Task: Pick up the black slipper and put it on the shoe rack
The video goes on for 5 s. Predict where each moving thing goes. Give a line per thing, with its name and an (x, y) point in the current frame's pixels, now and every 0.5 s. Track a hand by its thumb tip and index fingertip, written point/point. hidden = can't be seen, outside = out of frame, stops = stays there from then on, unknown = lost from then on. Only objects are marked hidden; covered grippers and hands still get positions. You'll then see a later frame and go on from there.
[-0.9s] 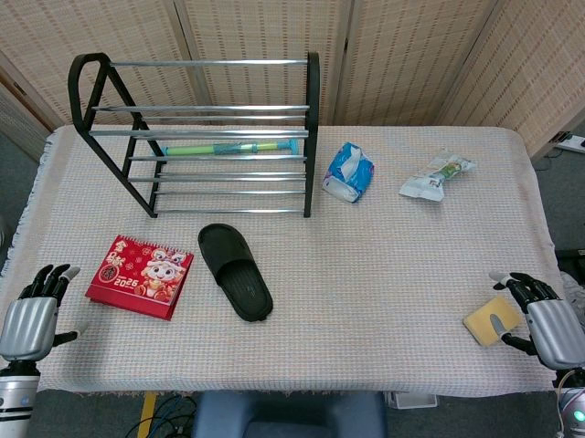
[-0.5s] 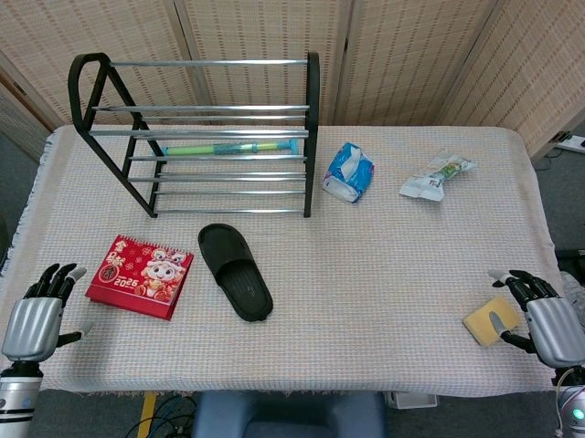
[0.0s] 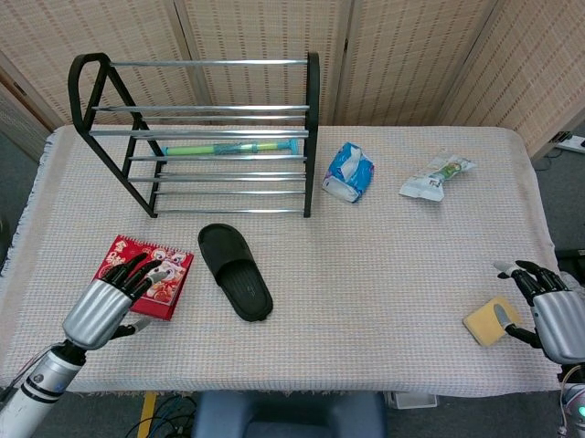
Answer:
black slipper: (235, 272) (235, 272) (235, 272) (235, 272) (235, 272) (235, 271) (236, 270) (231, 260) (234, 240) (233, 221) (228, 207)
left hand: (150, 319)/(167, 274) (218, 314)/(241, 296) (243, 310)/(268, 304) (249, 308)/(273, 304) (248, 307)/(273, 305) (247, 310)/(271, 309) (247, 310)/(271, 309) (243, 303)/(266, 303) (246, 285)/(268, 284) (248, 264)/(269, 263) (244, 248)/(265, 246)
right hand: (495, 306)/(494, 264) (501, 308)/(500, 266) (505, 309)/(504, 267) (509, 310)/(509, 269) (512, 312)/(514, 271) (514, 312)/(515, 272) (515, 313)/(516, 273) (515, 314)/(516, 273) (519, 317)/(522, 276) stops

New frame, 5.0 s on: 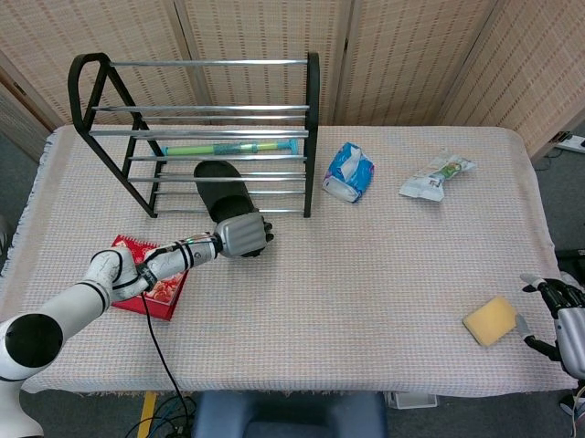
black slipper: (228, 207) (218, 198) (202, 194) (201, 192) (202, 192) (195, 190) (185, 187) (179, 186) (175, 184) stops
left hand: (244, 248)/(265, 246) (236, 232)/(257, 228) (223, 229)/(242, 224) (227, 231)/(247, 226) (227, 231)/(247, 227) (219, 229)/(237, 224) (206, 225)/(221, 220) (196, 225)/(212, 221) (185, 226)/(201, 221) (185, 231)/(199, 224) (178, 250)/(187, 232)
right hand: (517, 316)/(520, 276) (520, 316)/(523, 276) (521, 317)/(524, 277) (520, 317)/(522, 277) (522, 318)/(525, 278) (522, 319)/(526, 279) (522, 319)/(526, 279) (523, 320)/(526, 280) (524, 321)/(529, 282) stops

